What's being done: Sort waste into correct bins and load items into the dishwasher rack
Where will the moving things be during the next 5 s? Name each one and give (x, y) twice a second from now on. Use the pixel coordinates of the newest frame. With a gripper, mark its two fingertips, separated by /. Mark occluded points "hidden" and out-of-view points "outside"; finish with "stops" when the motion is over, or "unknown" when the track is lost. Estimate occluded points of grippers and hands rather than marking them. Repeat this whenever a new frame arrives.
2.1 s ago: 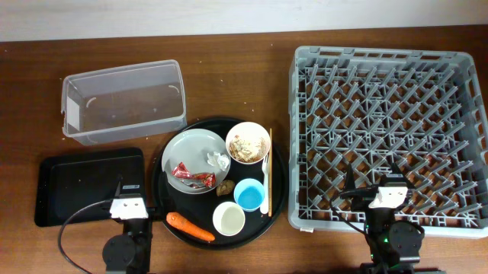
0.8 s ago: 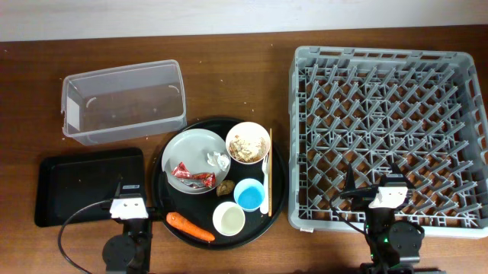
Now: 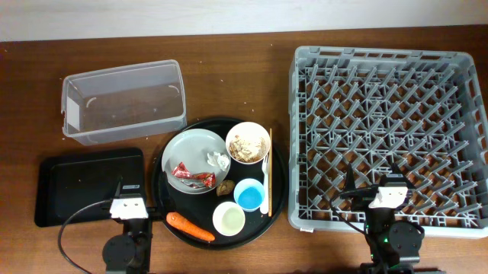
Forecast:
red wrapper: (193, 177) (193, 177) (193, 177) (193, 177) (193, 177) (194, 176) (198, 176) (178, 118) (143, 110) (138, 109) (139, 109)
robot's left gripper: (121, 175)/(163, 173) (121, 175)/(163, 173) (123, 177)/(165, 175) (123, 175)/(166, 175) (139, 160)/(179, 158) (160, 174)/(194, 169) (184, 171)/(184, 171) (168, 114)/(168, 114) (122, 83)/(160, 79) (191, 139)/(222, 140) (210, 158)/(222, 159)
robot's right gripper: (350, 165)/(392, 164) (350, 165)/(392, 164) (342, 167)/(382, 164) (348, 174)/(389, 170) (343, 169)/(383, 168) (335, 175)/(372, 176) stops

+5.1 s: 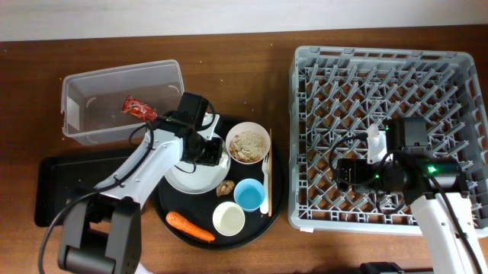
red wrapper: (139, 109) (140, 110) (142, 112) hidden hidden (145, 100) stops
crumpled white tissue: (218, 160) (195, 142) (146, 105) (174, 104) (174, 104) (174, 104) (174, 104) (174, 104) (174, 104) hidden (174, 104)
white cup: (229, 218) (229, 218) (229, 218) (229, 218) (229, 218) (229, 218) (229, 218) (225, 220) (220, 214) (256, 166) (287, 145)
robot's left gripper: (213, 157)/(219, 158) (204, 141)/(204, 141) (125, 84)/(151, 80) (167, 139)/(189, 136) (198, 189)/(219, 192) (192, 197)/(219, 202) (207, 211)/(225, 214) (216, 217)/(217, 217) (206, 219)/(206, 219) (251, 142)/(251, 142) (278, 139)/(278, 139)
robot's right gripper: (335, 176)/(372, 177) (335, 176)/(372, 177) (335, 176)/(372, 177) (335, 176)/(373, 177) (335, 176)/(373, 178) (335, 176)/(373, 178) (335, 176)/(373, 178) (335, 176)/(373, 178) (335, 176)/(373, 178) (306, 168)/(331, 160) (296, 165)/(304, 142)

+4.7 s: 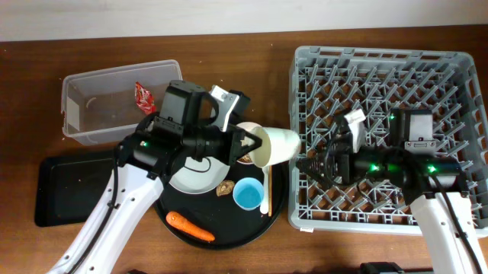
white cup: (274, 146) (296, 145) (290, 137) (297, 144) (294, 143) (309, 144) (379, 157) (448, 170) (452, 178) (446, 182) (448, 183)
robot's left gripper: (259, 142)/(259, 142) (284, 140)/(284, 140) (278, 132)/(278, 132) (288, 141)/(288, 141) (287, 139)/(288, 142) (261, 132)/(266, 134) (215, 151)/(226, 151) (209, 154)/(220, 155) (209, 154)/(220, 155) (208, 154)/(221, 155) (223, 168)/(238, 172)
robot's right gripper: (298, 164)/(316, 149) (297, 165)/(302, 139) (297, 164)/(302, 139) (298, 161)/(302, 137) (298, 157)/(301, 141) (299, 150)/(305, 137) (367, 132)/(388, 133) (458, 160)/(480, 176) (446, 172)/(466, 187) (432, 156)/(466, 184) (367, 138)/(404, 149)

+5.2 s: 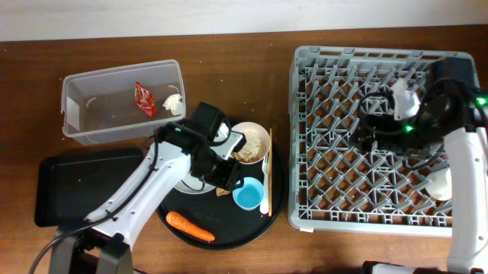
blue cup: (249, 194) (249, 197) (248, 133) (257, 127) (269, 138) (297, 131) (356, 104) (433, 123) (449, 144) (441, 145) (439, 145)
robot's left gripper: (227, 179)/(242, 185) (238, 193)/(238, 193) (230, 119)/(230, 119) (247, 120)/(247, 120) (264, 132)/(264, 132) (266, 133)/(267, 137) (208, 139)/(215, 140) (199, 140)/(206, 141) (198, 140)/(206, 141) (198, 140)/(206, 141) (194, 140)/(207, 143)
robot's right gripper: (349, 142)/(386, 147) (344, 145)/(381, 149) (328, 146)/(357, 144) (296, 159)/(295, 136) (281, 166)/(276, 140) (281, 161)/(278, 144) (345, 118)/(361, 114) (432, 127)/(453, 139) (440, 143)/(459, 155) (426, 129)/(458, 153) (406, 126)/(440, 148)

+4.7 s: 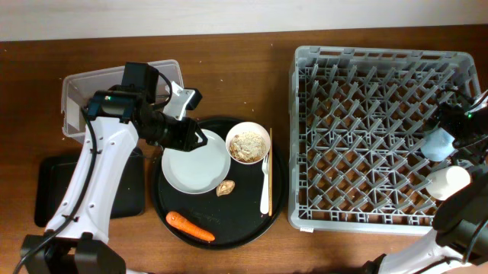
pale pink bowl: (248, 143) (248, 143) (248, 143) (248, 143) (247, 143) (246, 143) (246, 143) (239, 143) (219, 141) (165, 146) (120, 156)
rice and food scraps: (247, 147) (247, 147) (247, 147) (247, 147) (246, 147) (246, 147) (245, 147) (238, 146) (217, 144) (163, 150) (118, 165)
grey plate: (196, 161) (196, 161) (196, 161) (196, 161) (196, 162) (195, 163) (194, 164) (190, 173) (188, 179) stops
carrot: (190, 227) (190, 227) (190, 227) (190, 227) (191, 228) (192, 229) (193, 231) (200, 238) (204, 243) stops
wooden chopstick: (270, 172) (270, 172) (270, 172) (270, 172) (270, 171) (269, 171) (269, 170) (265, 166) stops
robot's left gripper: (198, 140)/(206, 141) (183, 143)/(197, 145) (220, 139)/(234, 144) (265, 155)/(276, 162) (264, 156)/(266, 157) (264, 156)/(265, 157) (259, 158)/(263, 161) (253, 157)/(253, 157) (244, 154)/(244, 154) (191, 137)/(191, 137) (140, 158)/(140, 158)
robot's right gripper: (423, 129)/(454, 155) (359, 134)/(397, 143) (350, 147)/(393, 151) stops

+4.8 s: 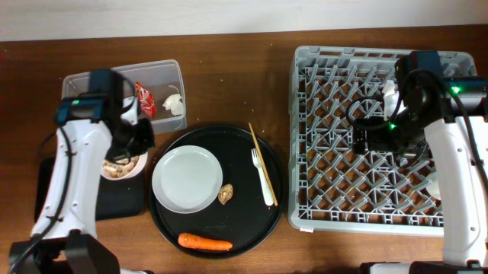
pale pink bowl: (122, 156) (118, 157) (114, 158) (110, 158) (107, 149) (108, 150) (102, 158) (103, 157) (105, 158) (106, 160) (136, 155)
rice and food scraps: (120, 161) (115, 172) (110, 182) (104, 192) stops
robot's left gripper: (146, 149)/(146, 149) (136, 158)/(136, 158) (126, 157)/(126, 157) (113, 152)/(113, 152) (111, 147)/(111, 147) (112, 148)/(112, 148) (106, 153)/(106, 153) (105, 152)/(105, 152) (107, 154)/(107, 154) stops

